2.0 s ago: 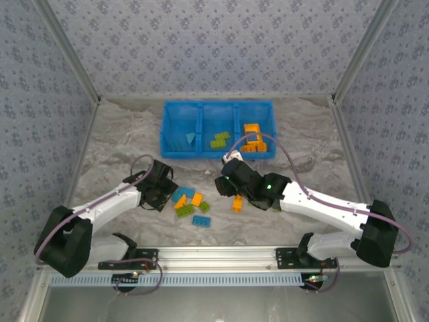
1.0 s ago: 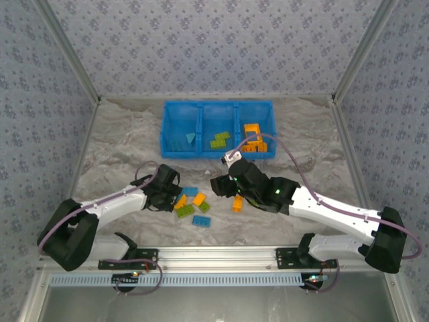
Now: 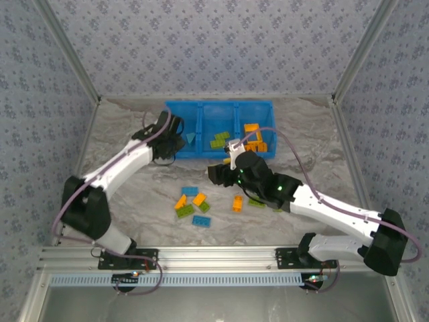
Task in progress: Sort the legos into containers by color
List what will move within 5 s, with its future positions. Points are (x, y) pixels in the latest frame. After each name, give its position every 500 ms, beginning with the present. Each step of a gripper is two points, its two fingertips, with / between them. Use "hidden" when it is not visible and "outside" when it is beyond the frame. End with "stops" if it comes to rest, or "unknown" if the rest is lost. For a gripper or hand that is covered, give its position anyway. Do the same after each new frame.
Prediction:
orange lego brick: (237, 203) (237, 203) (237, 203) (237, 203) (237, 202) (236, 201) hidden hidden hidden hidden (263, 131)
robot's left gripper: (172, 149)/(177, 144) (181, 141)/(186, 138) (177, 147)/(187, 142) (172, 132)/(186, 125) (189, 172)/(202, 177) (187, 178)/(200, 183) (186, 176)/(200, 181) (199, 163)/(213, 167) (199, 158)/(213, 160) (194, 162)/(208, 164) (176, 177)/(192, 174)
robot's right gripper: (210, 167)/(224, 162) (206, 157)/(221, 153) (206, 157)/(221, 154) (229, 168)/(244, 169) (230, 203)/(245, 207) (231, 205)/(243, 209) (233, 192)/(239, 194) (254, 133)/(261, 134) (257, 124)/(264, 124) (255, 123)/(267, 123) (253, 115)/(269, 116)

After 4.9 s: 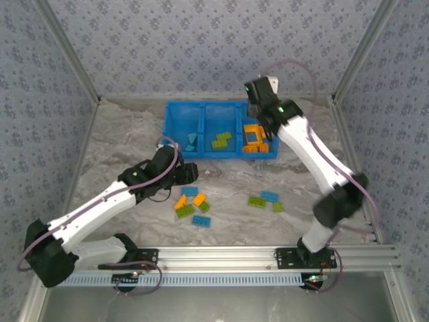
blue lego brick: (190, 191) (190, 191) (191, 191) (192, 191) hidden hidden hidden hidden hidden (179, 128) (179, 128)
robot's left gripper: (177, 173)/(193, 171) (178, 190)/(195, 190) (184, 187)/(201, 189) (185, 190)/(199, 192) (179, 159)/(192, 160) (172, 123)/(185, 122) (177, 130)/(190, 130) (176, 132)/(191, 131) (174, 124)/(191, 122) (196, 154)/(211, 158) (198, 165)/(212, 169)
robot's right gripper: (256, 106)/(271, 107) (230, 186)/(244, 182) (224, 189)/(239, 184) (223, 187)/(236, 182) (221, 182)/(235, 177) (217, 177)/(230, 172) (223, 175)/(238, 172) (243, 186)/(260, 188) (269, 196)/(284, 203) (271, 206)/(284, 212) (271, 207)/(281, 210)

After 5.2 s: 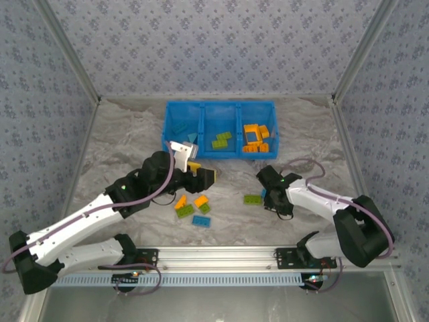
robot's left gripper: (200, 167)/(214, 172) (191, 164)/(207, 169) (179, 161)/(196, 163) (180, 161)/(196, 163) (178, 166)/(194, 168) (169, 182)/(186, 182) (183, 214)/(200, 218) (189, 221)/(209, 225) (190, 221)/(212, 225) (194, 219)/(209, 221) (181, 167)/(197, 166)
robot's right gripper: (272, 207)/(280, 210) (256, 186)/(263, 187) (219, 136)/(226, 136) (214, 129)/(222, 130) (214, 129)/(224, 129) (222, 119)/(235, 120) (226, 184)/(239, 178) (231, 199)/(244, 192) (231, 199)/(244, 192) (236, 196)/(250, 190) (232, 177)/(246, 171)

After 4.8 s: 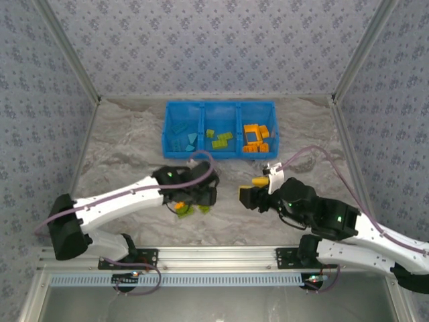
robot's left gripper: (194, 196)/(210, 197) (176, 133)/(190, 130) (181, 123)/(193, 119) (181, 130)/(194, 124) (180, 132)/(194, 125) (173, 112)/(188, 105) (194, 164)/(209, 167) (191, 180)/(205, 184) (191, 180)/(205, 184) (185, 177)/(200, 180) (187, 171)/(202, 173)
robot's right gripper: (239, 188)/(252, 182) (220, 168)/(235, 163) (220, 165)/(235, 161) (221, 164)/(235, 160) (226, 166)/(242, 164) (240, 165)/(257, 166) (246, 198)/(264, 200) (243, 201)/(259, 203) (248, 200)/(254, 200) (223, 160)/(229, 160) (217, 127)/(223, 127)

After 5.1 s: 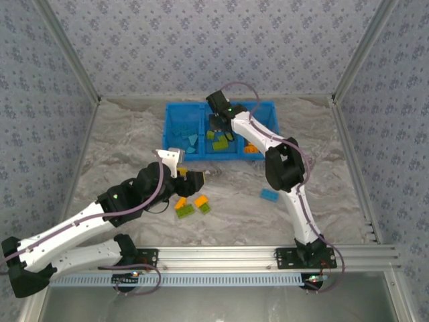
robot's left gripper: (187, 171)/(202, 173) (188, 172)/(203, 175) (194, 174)/(209, 177) (232, 181)/(249, 188) (262, 192)/(280, 203) (259, 190)/(279, 199) (259, 193)/(277, 200) (261, 193)/(274, 198) (216, 162)/(231, 164) (176, 129)/(189, 127) (183, 117)/(195, 115)
robot's right gripper: (217, 125)/(223, 125) (216, 128)/(226, 127) (222, 106)/(234, 106) (273, 156)/(288, 159) (288, 171)/(303, 174) (285, 173)/(301, 175) (305, 175)/(322, 180) (306, 177)/(323, 183) (281, 169)/(297, 171) (238, 161)/(253, 162) (225, 151)/(240, 152)

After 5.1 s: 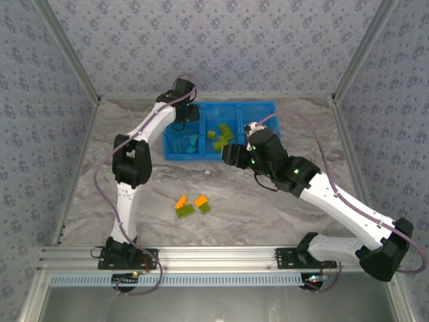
blue lego brick: (179, 130) hidden hidden hidden (170, 146) (170, 146) (170, 146) (170, 146) (170, 146) (170, 146) hidden
small green square lego: (210, 135) (211, 135) (208, 135) (204, 135) (206, 144) (206, 144) (206, 144) (206, 144) (206, 144) hidden (206, 144)
blue lego brick: (188, 133) (189, 133) (186, 134) (181, 135) (182, 143) stops
long green lego brick: (225, 129) (225, 129) (221, 130) (214, 131) (217, 140) stops
blue lego brick: hidden hidden hidden (175, 142) (177, 152) (177, 152) (177, 152) (177, 152) (177, 152) (177, 152) hidden
orange sloped lego: (180, 202) (180, 202) (180, 202) (180, 202) (180, 202) (180, 202) (180, 202) (180, 201) (184, 195) (198, 174) hidden
robot's left gripper: (182, 119)/(194, 116) (182, 127)/(194, 124) (177, 130)/(194, 127) (170, 124)/(186, 120) (178, 116)/(186, 114) (153, 127)/(162, 123) (132, 173)/(141, 170) (135, 181)/(144, 178) (138, 181)/(146, 179) (160, 167)/(167, 164) (195, 156)/(203, 156)
robot's right gripper: (225, 150)/(239, 151) (224, 150)/(239, 151) (219, 157)/(234, 157) (202, 182)/(217, 179) (204, 172)/(220, 170) (188, 191)/(203, 186) (178, 197)/(192, 197) (177, 201)/(188, 202) (180, 196)/(186, 196) (214, 159)/(219, 160) (256, 135)/(261, 135)

